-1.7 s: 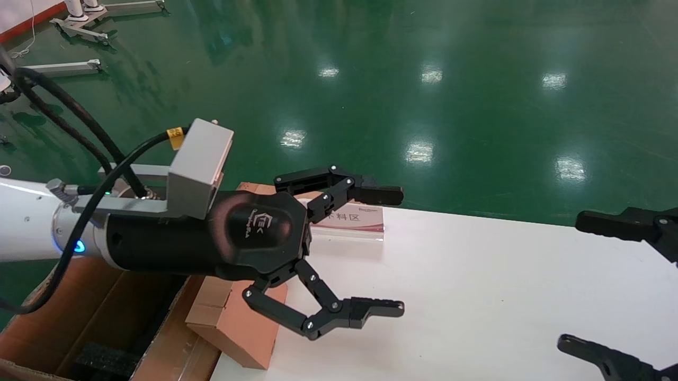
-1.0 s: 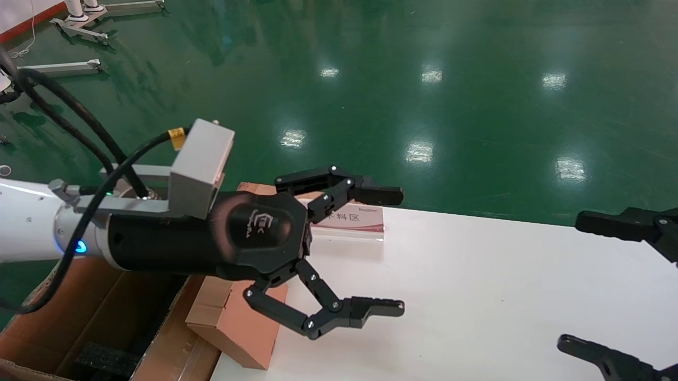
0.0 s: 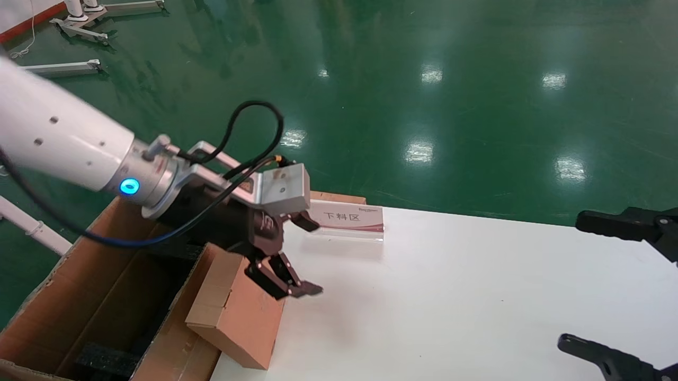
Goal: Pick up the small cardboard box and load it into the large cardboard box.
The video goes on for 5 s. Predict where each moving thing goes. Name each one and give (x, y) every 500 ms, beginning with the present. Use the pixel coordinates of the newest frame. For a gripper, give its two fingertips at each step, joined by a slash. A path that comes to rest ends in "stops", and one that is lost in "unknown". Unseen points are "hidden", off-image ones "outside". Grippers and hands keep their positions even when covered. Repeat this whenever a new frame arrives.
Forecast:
small cardboard box: (239, 298) (239, 298) (239, 298) (239, 298) (239, 298) (239, 298) (239, 298) (238, 298) (234, 295) (234, 287) (243, 265)
robot's left gripper: (325, 283)/(325, 229) (288, 263)/(282, 218) (270, 263)/(259, 221) (257, 270)/(243, 230) (250, 283)/(234, 244) (251, 288)/(234, 251) (251, 291)/(233, 255) (251, 291)/(234, 255) (250, 288)/(236, 259) (248, 282)/(240, 267) (255, 269)/(252, 262)
robot's right gripper: outside/(673, 257) outside/(673, 257) outside/(673, 257) outside/(673, 257) outside/(673, 257) outside/(673, 257) outside/(674, 256) outside/(672, 257) (657, 374)/(659, 264) (637, 335)/(639, 284) (632, 313)/(633, 301)

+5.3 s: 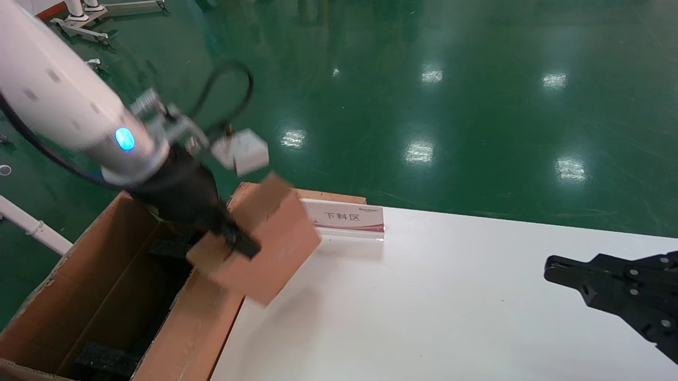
small cardboard box: (254, 239) (195, 103) (107, 153) (68, 202) (69, 230) (76, 247) (84, 264) (89, 269) (93, 266) stops
robot's left gripper: (263, 227)/(260, 222) (207, 121)/(203, 117) (113, 138)/(110, 134) (74, 196)/(70, 192) (85, 229)/(82, 226) (105, 240)/(101, 237) (111, 257)/(107, 254) (113, 261)/(110, 258) (113, 255)/(109, 253) stops
robot's right gripper: (632, 310)/(633, 304) (632, 311)/(633, 304) (633, 323)/(635, 293) (645, 354)/(648, 273) outside/(668, 259) outside/(674, 256) stops

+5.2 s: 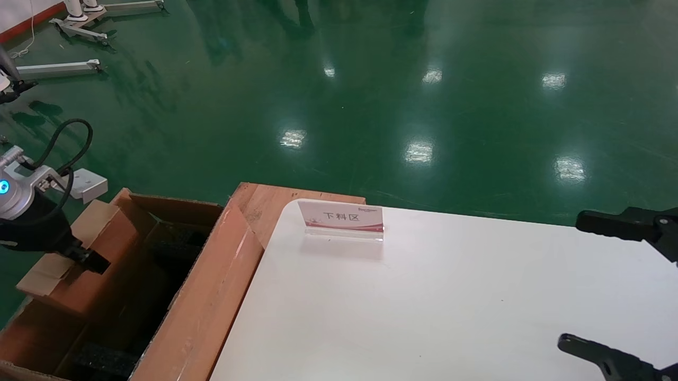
small cardboard box: (95, 268) (91, 276) (93, 282) (93, 286) (93, 290) (100, 296) (120, 305) (146, 316) (151, 319) stops
robot's left gripper: (106, 257)/(102, 255) (101, 263)/(97, 261) (104, 267)/(101, 265) (106, 276)/(103, 274) (103, 280)/(99, 278) (105, 282)/(95, 277) (115, 280)/(91, 267) (174, 224)/(147, 202) (214, 189)/(188, 161) (261, 204)/(240, 173) (327, 238)/(312, 198)

